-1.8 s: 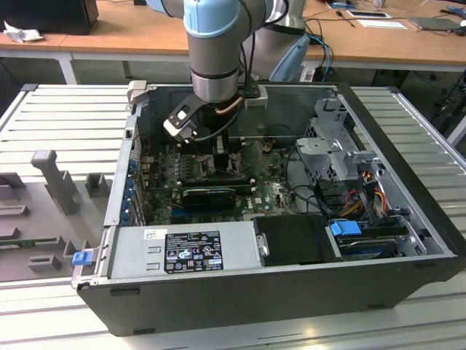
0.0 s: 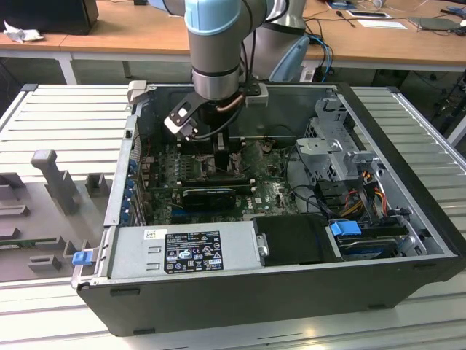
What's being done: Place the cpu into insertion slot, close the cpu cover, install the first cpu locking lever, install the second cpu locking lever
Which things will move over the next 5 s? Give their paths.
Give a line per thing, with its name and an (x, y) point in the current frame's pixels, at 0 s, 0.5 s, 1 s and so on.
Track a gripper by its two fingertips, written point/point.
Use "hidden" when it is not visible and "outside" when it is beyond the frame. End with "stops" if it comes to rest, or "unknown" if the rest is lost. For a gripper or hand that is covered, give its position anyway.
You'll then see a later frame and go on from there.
gripper: (222, 172)/(220, 155) (221, 166)/(221, 159) (221, 162)/(221, 162) (221, 160)/(221, 160) (221, 160)/(221, 159) (226, 160)/(226, 159) (228, 159)/(228, 159) (228, 156)/(228, 155) stops

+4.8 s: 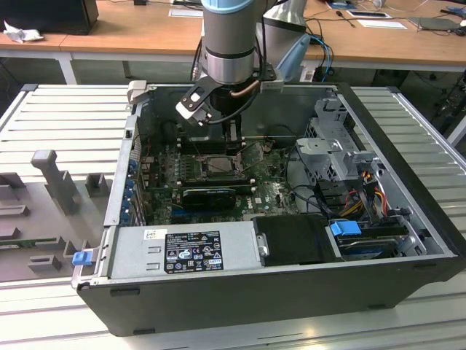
gripper: (231, 155)/(231, 155) (231, 155)/(231, 155) (232, 154)/(232, 154) (232, 152)/(232, 152) (232, 152)/(232, 152) (232, 152)/(232, 152) (233, 151)/(233, 151) (233, 148)/(233, 148) (235, 148)/(235, 148) stops

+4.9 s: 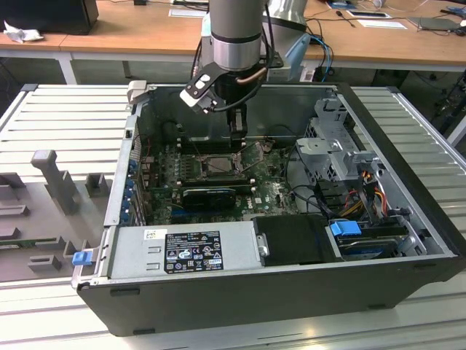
gripper: (236, 147)/(236, 146) (241, 145)/(241, 145) (244, 145)/(244, 145) (246, 145)/(246, 145) (249, 145)/(249, 144) (253, 144)/(253, 144) (255, 144)/(255, 144) (256, 142)/(256, 142) (258, 141)/(257, 141) (261, 141)/(261, 141) (265, 141)/(265, 141)

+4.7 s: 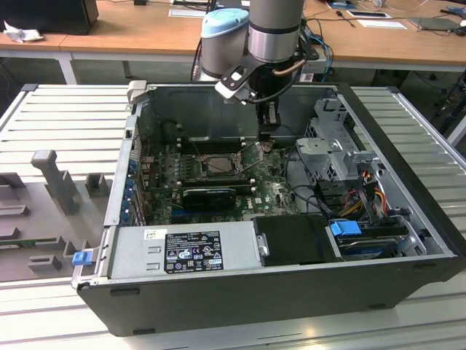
metal cpu socket cover: (250, 155) (250, 155) (250, 155) (250, 155) (249, 155) (248, 154) (246, 153) (243, 152) (237, 151) (229, 156) (221, 164)
gripper: (263, 141)/(263, 141) (267, 141)/(267, 141) (267, 144)/(267, 144) (270, 147)/(270, 147) (271, 152)/(271, 151) (266, 152)/(266, 151) (261, 151)/(261, 151) (257, 151)/(257, 151) (245, 152)/(245, 152) (238, 154)/(238, 154) (232, 158)/(232, 157)

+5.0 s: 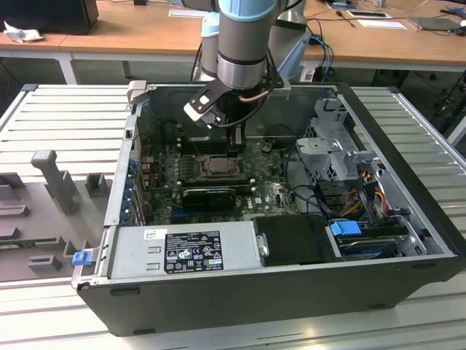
gripper: (232, 158)/(232, 157) (229, 159)/(229, 159) (226, 160)/(226, 159) (223, 160)/(223, 159) (222, 156)/(222, 156) (223, 153)/(223, 152) (223, 147)/(223, 146) (223, 141)/(223, 141) stops

